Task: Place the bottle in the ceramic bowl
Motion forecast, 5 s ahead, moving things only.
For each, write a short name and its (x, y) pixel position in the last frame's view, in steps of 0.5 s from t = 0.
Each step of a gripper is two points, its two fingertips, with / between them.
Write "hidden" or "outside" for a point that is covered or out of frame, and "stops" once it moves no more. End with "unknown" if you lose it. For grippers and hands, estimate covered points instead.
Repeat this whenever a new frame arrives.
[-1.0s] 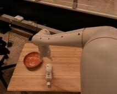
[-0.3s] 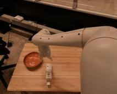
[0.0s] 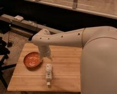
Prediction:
small clear bottle with white cap: (49, 74) (49, 74) (49, 74) (49, 74) (49, 74) (49, 74) (49, 74) (49, 74) (49, 74) (47, 71) (42, 66)
robot's right gripper: (41, 62)/(53, 61) (41, 62)/(53, 61) (41, 62)/(53, 61) (41, 63)/(52, 62) (41, 68)/(52, 67) (42, 71)/(53, 70) (43, 73)/(53, 72) (44, 74)/(54, 73) (45, 74)/(52, 73) (48, 70)/(49, 69) (42, 65)/(43, 65)

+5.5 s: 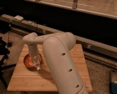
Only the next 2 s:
small clear bottle with white cap: (36, 61) (34, 60) (34, 59) stops
robot's right gripper: (36, 62)/(37, 62) (32, 62)/(37, 60) (27, 62)/(38, 57) (27, 60)/(38, 55) (27, 59)/(38, 55)

